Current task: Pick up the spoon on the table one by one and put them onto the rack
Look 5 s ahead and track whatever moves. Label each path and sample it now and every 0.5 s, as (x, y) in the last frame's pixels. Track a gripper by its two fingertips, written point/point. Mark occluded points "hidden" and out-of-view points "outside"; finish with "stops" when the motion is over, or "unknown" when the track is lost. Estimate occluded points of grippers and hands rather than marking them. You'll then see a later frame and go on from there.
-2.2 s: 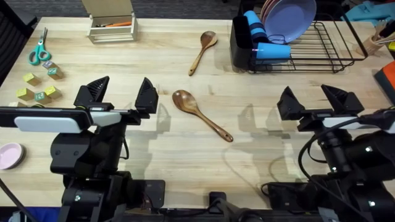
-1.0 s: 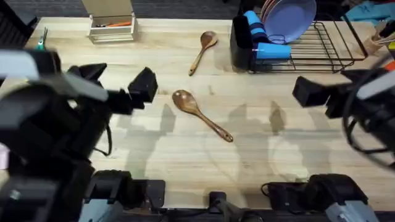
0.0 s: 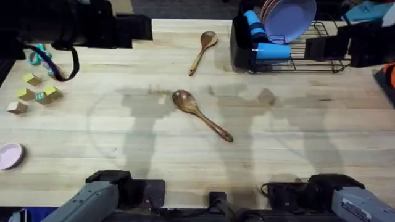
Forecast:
small wooden spoon: (203, 52) (203, 52) (203, 52) (203, 52) (203, 52) (203, 52) (203, 52) (206, 52) (203, 51) (196, 32) (196, 17)
robot's left gripper: (101, 30)/(141, 31) (123, 9)/(161, 13) (164, 15)/(193, 20) (185, 39)/(209, 45) (192, 36)/(214, 41) (194, 43)/(214, 49) (198, 48)/(212, 53) (206, 51)/(206, 51) (204, 50)/(204, 50) (195, 30)/(195, 30) (205, 7)/(205, 7)
robot's right gripper: (311, 44)/(353, 38) (307, 44)/(347, 38) (306, 44)/(347, 38) (305, 44)/(345, 39) (300, 47)/(337, 43) stops

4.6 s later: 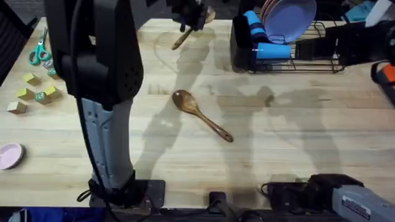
small wooden spoon: (194, 27) (197, 15) (195, 6) (188, 12) (198, 11) (213, 7) (227, 3) (234, 4) (239, 6) (243, 8) (245, 10)
robot's left gripper: (196, 24)/(196, 24) (207, 5)/(207, 5) outside (200, 1)/(201, 1) (193, 6)/(193, 6) outside outside outside outside outside (245, 6)/(246, 6)

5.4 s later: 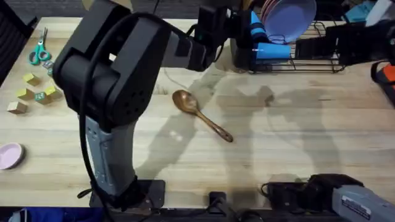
robot's left gripper: (245, 11)/(246, 11) (235, 11)/(253, 12) (208, 9)/(231, 11) (158, 19)/(188, 20) (118, 39)/(158, 42) (104, 50)/(147, 53) (101, 49)/(144, 53) (69, 50)/(116, 50) (40, 56)/(90, 50) stops
robot's right gripper: (300, 47)/(337, 42) (300, 47)/(337, 42) (299, 48)/(337, 44) (299, 49)/(336, 44) (287, 48)/(319, 44) (249, 63)/(273, 53) (222, 92)/(246, 69) (208, 105)/(230, 82) (195, 119)/(214, 97) (191, 119)/(211, 102) (189, 117)/(210, 100)

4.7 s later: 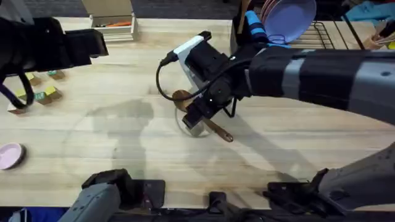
large wooden spoon: (201, 115) (201, 114) (202, 114) (210, 77) (233, 21) (255, 3) (256, 2) (252, 6) (246, 15) (243, 20) (241, 21)
robot's left gripper: (40, 56)/(90, 50) (40, 56)/(90, 50) (40, 56)/(90, 50) (46, 56)/(95, 49) (129, 58)/(165, 59) (161, 74)/(192, 80) (165, 74)/(195, 80) stops
robot's right gripper: (192, 118)/(212, 102) (189, 118)/(208, 103) (199, 109)/(199, 109) (209, 80)/(209, 80) outside outside outside outside outside (253, 18)/(253, 18) (241, 17)/(269, 13)

